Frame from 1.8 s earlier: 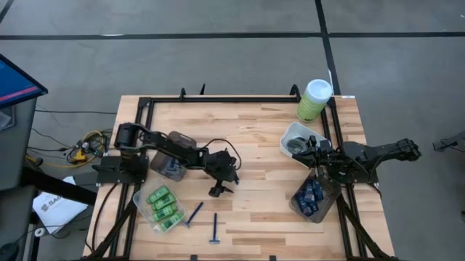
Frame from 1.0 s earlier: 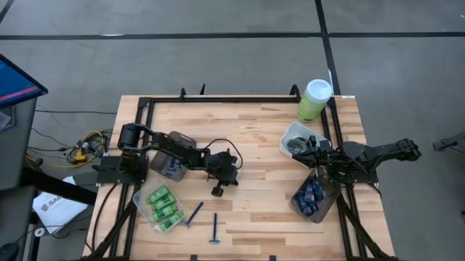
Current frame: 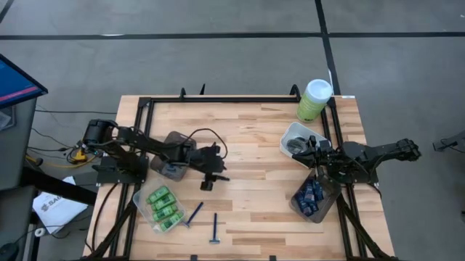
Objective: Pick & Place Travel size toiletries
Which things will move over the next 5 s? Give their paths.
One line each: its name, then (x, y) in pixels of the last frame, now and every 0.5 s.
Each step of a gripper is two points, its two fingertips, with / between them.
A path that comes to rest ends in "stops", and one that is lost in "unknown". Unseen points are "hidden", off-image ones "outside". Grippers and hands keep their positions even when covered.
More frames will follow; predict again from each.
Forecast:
blue disposable razor: (217, 177) (217, 177) (218, 176) (225, 175) hidden hidden hidden (183, 153) (183, 152) hidden (183, 152)
robot's left gripper: (227, 170)/(226, 177) (225, 173)/(224, 182) (225, 176)/(224, 178) (233, 176)/(233, 176) (234, 162)/(234, 163) (209, 143)/(210, 144) (187, 149)/(187, 150) (182, 150)/(184, 151) (190, 153)/(196, 162) (198, 176)/(200, 185) (198, 195)/(201, 203)

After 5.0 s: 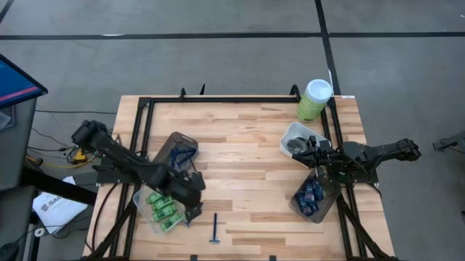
blue disposable razor: (193, 215) (193, 215) (193, 215) (193, 215) (194, 212) (189, 197) (181, 176) (177, 162) (179, 160) stops
robot's left gripper: (198, 195)/(201, 203) (198, 199)/(203, 206) (197, 202)/(202, 209) (197, 202)/(202, 209) (200, 203)/(201, 204) (214, 190)/(214, 190) (189, 143)/(190, 143) (179, 148)/(182, 149) (201, 163)/(206, 173) (222, 205)/(214, 220) (217, 234)/(204, 242)

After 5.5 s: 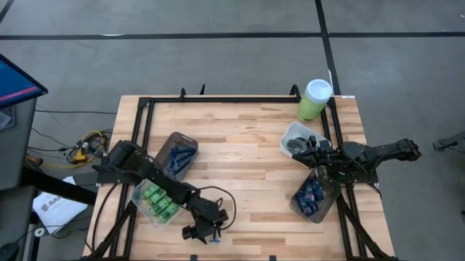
blue disposable razor: (215, 228) (214, 230) (212, 233) (210, 236) (208, 239) (208, 239) (208, 238) (208, 234) (209, 231) (204, 212) (191, 170)
robot's left gripper: (220, 238)/(206, 245) (216, 240)/(209, 244) (214, 241)/(213, 242) (220, 237)/(220, 237) (225, 217)/(225, 217) (208, 225)/(204, 235) (213, 230)/(213, 240) (214, 228)/(214, 235) (215, 229)/(215, 231) (222, 219)/(222, 220) (201, 154)/(201, 155)

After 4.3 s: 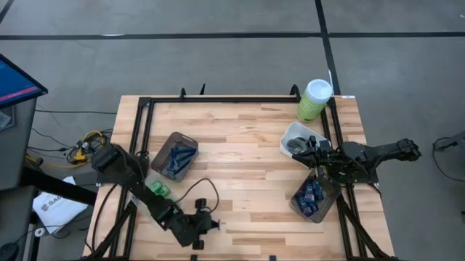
blue disposable razor: (209, 228) (196, 186) (185, 153) stops
robot's left gripper: (217, 226)/(217, 227) (215, 178)/(215, 179) (186, 145)/(186, 146) (181, 148)/(183, 150) (188, 143)/(191, 149) (153, 139)/(153, 139) (152, 154)/(152, 154) (163, 169)/(163, 169) (168, 176)/(168, 176) (163, 196)/(163, 196) (165, 196)/(165, 196)

